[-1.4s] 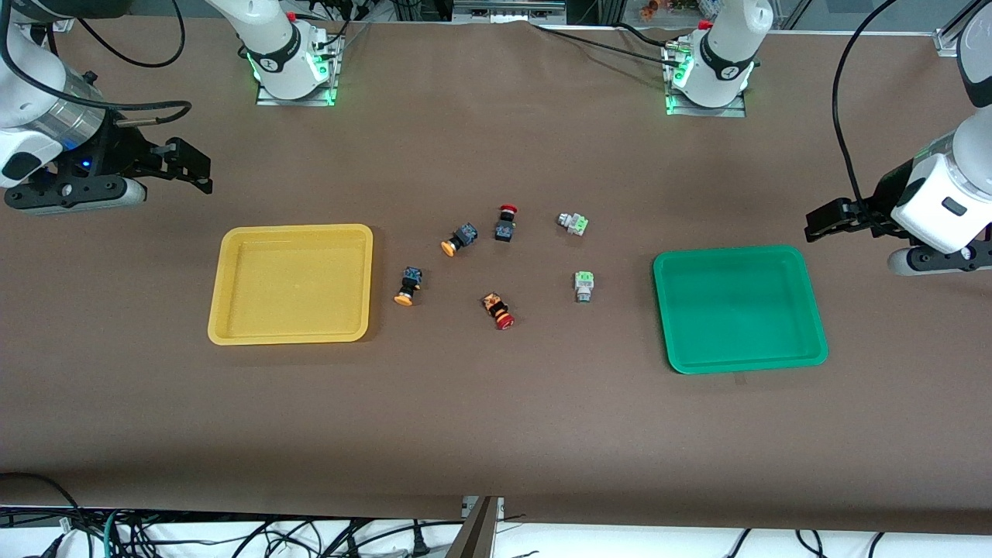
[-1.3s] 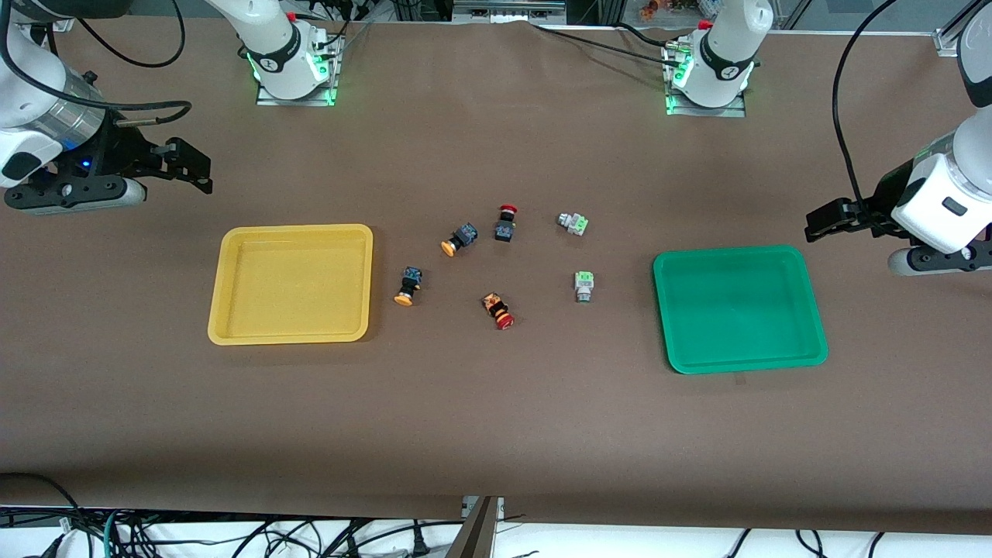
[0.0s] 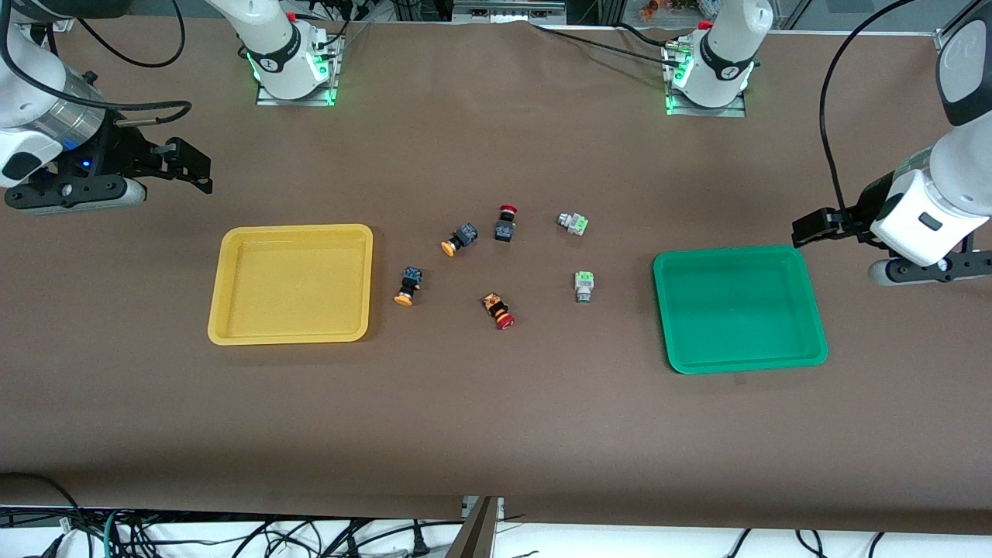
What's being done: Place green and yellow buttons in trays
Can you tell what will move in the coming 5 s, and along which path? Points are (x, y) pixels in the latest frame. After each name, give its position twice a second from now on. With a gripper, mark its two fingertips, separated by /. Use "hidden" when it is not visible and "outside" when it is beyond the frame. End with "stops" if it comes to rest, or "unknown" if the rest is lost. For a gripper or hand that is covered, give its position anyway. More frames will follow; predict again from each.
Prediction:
green button with white body: (583, 285) (583, 285) (583, 285) (583, 285) hidden hidden hidden (671, 310) (729, 304) (765, 297) (769, 292)
robot's left gripper: (795, 241)/(854, 236) (727, 267)/(783, 264) (658, 318)/(707, 318) (616, 329)/(659, 330) (576, 308)/(617, 307) (571, 292)/(608, 291) (577, 291)/(594, 290) (639, 317)/(658, 317) (721, 314)/(740, 314) (766, 301)/(783, 300) (759, 296)/(780, 295)
robot's right gripper: (148, 196)/(208, 189) (148, 196)/(208, 189) (148, 195)/(208, 189) (148, 195)/(207, 189) (148, 195)/(207, 189) (148, 195)/(207, 189) (148, 195)/(208, 189) (157, 195)/(216, 187) (187, 217)/(243, 208) (213, 230)/(265, 221) (280, 230)/(326, 235)

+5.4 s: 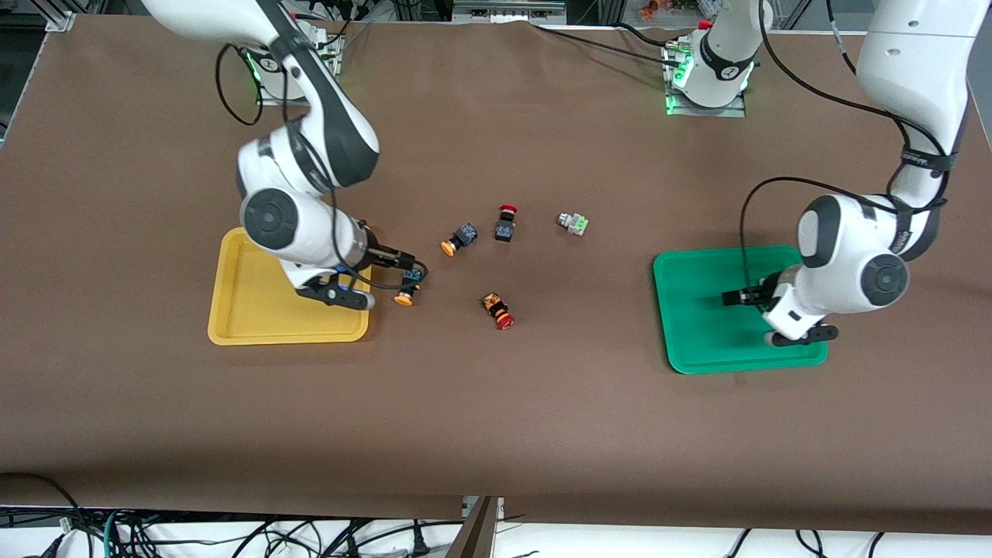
green button with white body: (572, 223) (572, 223) (572, 223) (572, 223) (572, 223) (571, 226) (587, 247) (668, 283) (709, 297) stops
yellow button with black body: (408, 285) (408, 285) (408, 285) (408, 285) (401, 289) (365, 297) (302, 298) (279, 291) stops
robot's left gripper: (726, 299)/(765, 294) (652, 287)/(689, 270) (596, 256)/(627, 233) (570, 237)/(597, 212) (573, 233)/(589, 216) (574, 232)/(586, 219) (581, 258)/(594, 246) (672, 302)/(689, 296) (711, 308)/(729, 306) (707, 323)/(746, 320) (740, 331)/(784, 327)
robot's right gripper: (361, 253)/(404, 263) (387, 269)/(425, 280) (392, 273)/(427, 284) (402, 269)/(429, 277) (405, 274)/(421, 279) (366, 284)/(383, 288) (298, 282)/(316, 284) (261, 276)/(279, 276) (263, 274)/(290, 275) (319, 262)/(346, 267) (401, 235)/(426, 247)

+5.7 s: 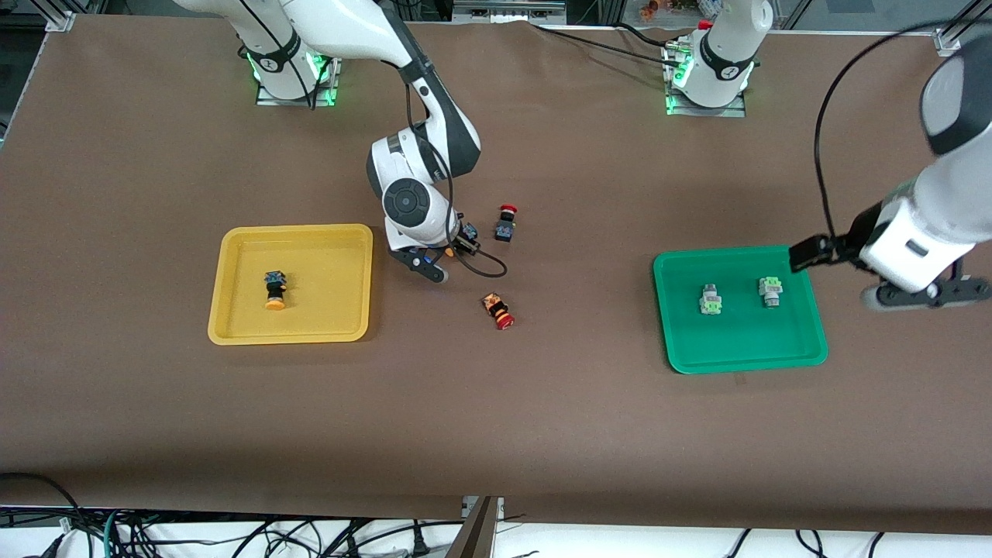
yellow button with black body: (459, 239) (465, 240) (440, 247) (388, 259) (337, 272) (324, 280) stops
robot's left gripper: (792, 269)/(851, 265) (823, 218)/(883, 210) (809, 213)/(868, 205) (809, 219)/(868, 212) (815, 220)/(875, 212) stops
robot's right gripper: (444, 231)/(468, 245) (459, 228)/(480, 241) (460, 232)/(475, 242) (398, 246)/(416, 254) (326, 269)/(346, 272) (301, 274)/(329, 279) (302, 277)/(338, 282) (291, 269)/(336, 271) (242, 226)/(294, 224) (197, 201)/(252, 195) (192, 207)/(246, 200)

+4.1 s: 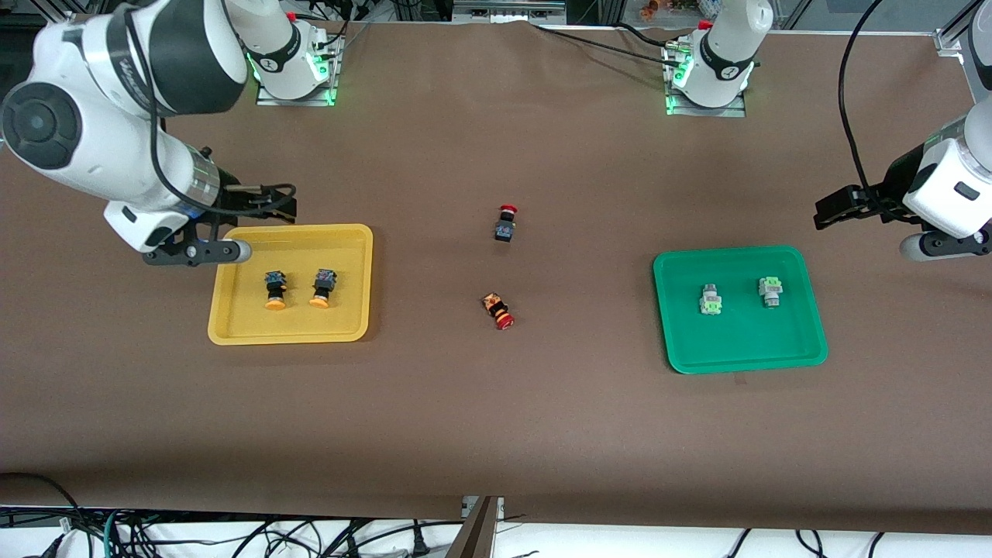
robot's right gripper: (238, 221)/(290, 218) (189, 199)/(244, 192) (195, 211)/(249, 204) (187, 216)/(242, 209) (166, 207)/(222, 201) (166, 205)/(223, 199) (163, 206)/(220, 199) (152, 209)/(211, 202) (151, 216)/(210, 210) stops

